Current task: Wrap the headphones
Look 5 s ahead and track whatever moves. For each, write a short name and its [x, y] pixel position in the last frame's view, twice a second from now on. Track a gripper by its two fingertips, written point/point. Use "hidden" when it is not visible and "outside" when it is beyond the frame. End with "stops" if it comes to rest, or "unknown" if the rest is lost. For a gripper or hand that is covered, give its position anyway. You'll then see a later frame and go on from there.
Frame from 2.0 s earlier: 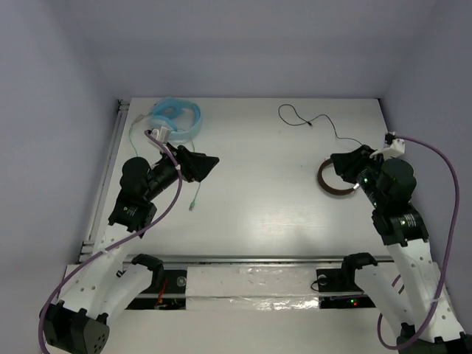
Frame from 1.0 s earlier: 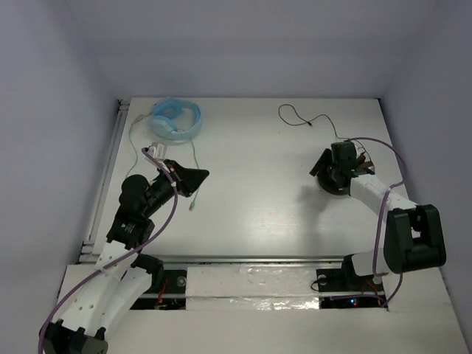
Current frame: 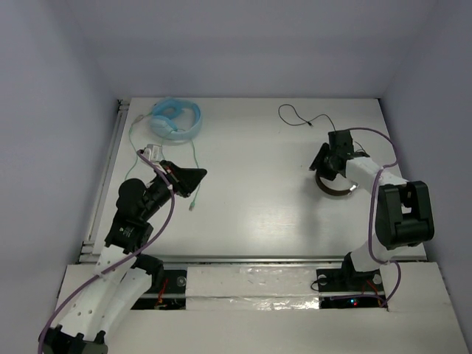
brown and silver headphones: [344, 176] [340, 185] [295, 184] [284, 185] [284, 185] [283, 185] [281, 185] [269, 179] [253, 160] [240, 144] [241, 136]
thin black headphone cable: [319, 126] [317, 128] [309, 131] [308, 133] [308, 133] [308, 133] [307, 134] [303, 136] [292, 133] [285, 133] [286, 140]
robot's left gripper: [204, 169]/[206, 169] [203, 169]/[205, 169] [199, 174]/[201, 174] [233, 181]/[235, 181] [242, 182]/[256, 182] [248, 187]/[261, 188] [255, 186]/[258, 187] [234, 158]/[237, 158] [208, 155]/[211, 155] [208, 135]/[211, 135] [207, 124]/[209, 124]
robot's right gripper: [311, 170]/[320, 175] [313, 179]/[313, 179] [254, 173]/[265, 181] [283, 145]/[283, 145] [299, 165]/[307, 165] [302, 169]/[308, 169] [304, 170]/[305, 170] [283, 171]/[294, 171] [281, 143]/[293, 133] [284, 157]/[298, 152] [267, 163]/[282, 156]

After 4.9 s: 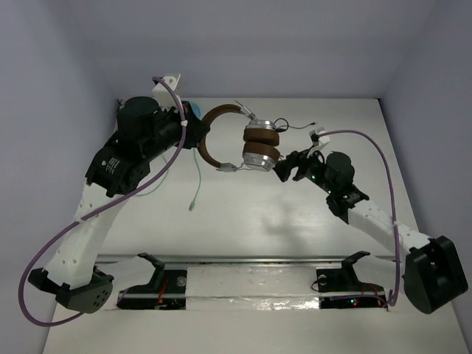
brown and silver headphones: [239, 138] [245, 131] [257, 122] [232, 114] [232, 142] [233, 170] [232, 198] [238, 205] [245, 203] [252, 195] [254, 185]
thin black headphone cable: [286, 138] [285, 144] [280, 160] [270, 175] [263, 181] [255, 188] [249, 195] [261, 196] [264, 196] [262, 193] [256, 188]
robot's left gripper: [207, 126]/[210, 126] [209, 119]/[212, 119] [229, 118]/[231, 118] [203, 122]/[205, 121] [180, 138]/[182, 137] [197, 166]/[200, 167] [203, 183]/[206, 184] [212, 192]/[214, 193] [222, 183]/[224, 185] [232, 170]/[234, 172] [234, 156]/[236, 158]
robot's right gripper: [270, 162]/[285, 156] [264, 154]/[275, 150] [257, 167]/[257, 167] [251, 201]/[251, 201] [243, 215]/[243, 215] [250, 199]/[250, 199] [268, 180]/[268, 180] [280, 169]/[280, 169] [273, 170]/[273, 169] [264, 166]/[267, 164] [246, 168]/[252, 164]

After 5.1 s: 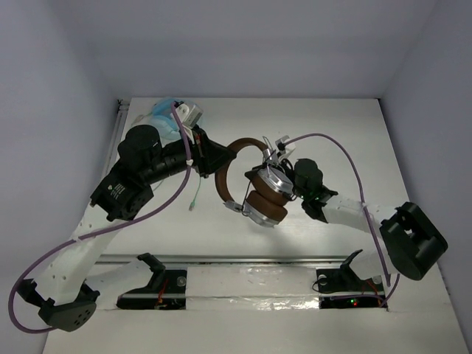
brown and silver headphones: [254, 182] [257, 167] [261, 158] [261, 144] [255, 117] [254, 112] [254, 113] [248, 105] [224, 113] [228, 151] [234, 184]
thin black headphone cable: [254, 186] [249, 189] [258, 197] [271, 192] [263, 176] [262, 173] [262, 173] [254, 170] [237, 183] [242, 198] [256, 201]
robot's left gripper: [234, 151]/[236, 153] [235, 138]/[237, 139] [238, 134]/[240, 135] [234, 125]/[237, 126] [222, 103]/[225, 104] [221, 100]/[223, 100] [221, 101]/[224, 101] [213, 95]/[216, 95] [184, 109]/[187, 108] [191, 152]/[194, 153] [204, 176]/[207, 177]
robot's right gripper: [245, 172]/[252, 168] [244, 175]/[247, 173] [241, 179]/[245, 177] [281, 161]/[292, 165] [304, 178]/[304, 178] [271, 199]/[279, 198] [260, 197]/[267, 195] [245, 205]/[245, 205] [231, 230]/[231, 230] [244, 223]/[244, 223] [264, 193]/[264, 193]

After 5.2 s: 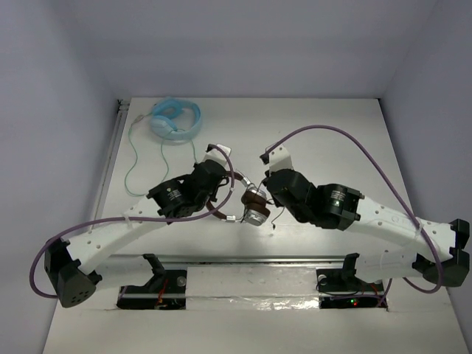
brown and silver headphones: [237, 198] [253, 213] [252, 204] [259, 191] [265, 177] [267, 169] [269, 162] [269, 150] [261, 142] [247, 143] [246, 183]
thin black headphone cable: [261, 202] [265, 209] [268, 200] [270, 192] [273, 182] [275, 175] [277, 169] [276, 161] [268, 160] [254, 169] [252, 188]
robot's left gripper: [209, 183]/[211, 184] [229, 192]/[231, 193] [228, 183]/[230, 185] [234, 176]/[236, 177] [240, 153]/[242, 155] [239, 147]/[242, 148] [241, 139]/[244, 140] [241, 134]/[243, 135] [225, 127]/[228, 127] [211, 142]/[214, 141] [214, 177]/[216, 177]
robot's right gripper: [274, 182]/[274, 182] [279, 169]/[279, 169] [284, 175]/[284, 175] [273, 172]/[279, 171] [267, 184]/[276, 180] [267, 194]/[276, 191] [267, 199]/[275, 197] [273, 198]/[273, 198] [262, 215]/[262, 215] [258, 221]/[258, 221] [257, 207]/[257, 206]

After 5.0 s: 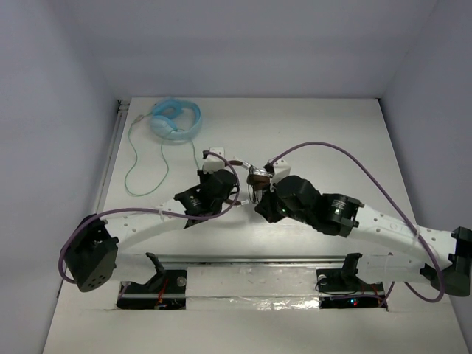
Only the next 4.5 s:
brown and silver headphones: [246, 183] [250, 203] [254, 211] [254, 210] [252, 208] [253, 202] [260, 188] [267, 174] stops
thin black headphone cable: [252, 188] [257, 205] [262, 211] [263, 209] [261, 208] [260, 201] [264, 185] [271, 172] stops
robot's left gripper: [214, 177]/[216, 177] [217, 196]/[219, 197] [225, 203]/[227, 204] [225, 200]/[227, 200] [224, 192]/[226, 192] [222, 191]/[225, 191] [233, 181]/[236, 181] [240, 168]/[243, 168] [230, 162]/[246, 162] [207, 139]/[236, 138]
robot's right gripper: [257, 206]/[257, 206] [268, 195]/[269, 195] [276, 184]/[276, 184] [275, 178]/[275, 178] [268, 184]/[273, 182] [267, 194]/[283, 187] [295, 175]/[295, 175] [297, 179]/[297, 179] [293, 177]/[309, 175] [307, 168]/[331, 170]

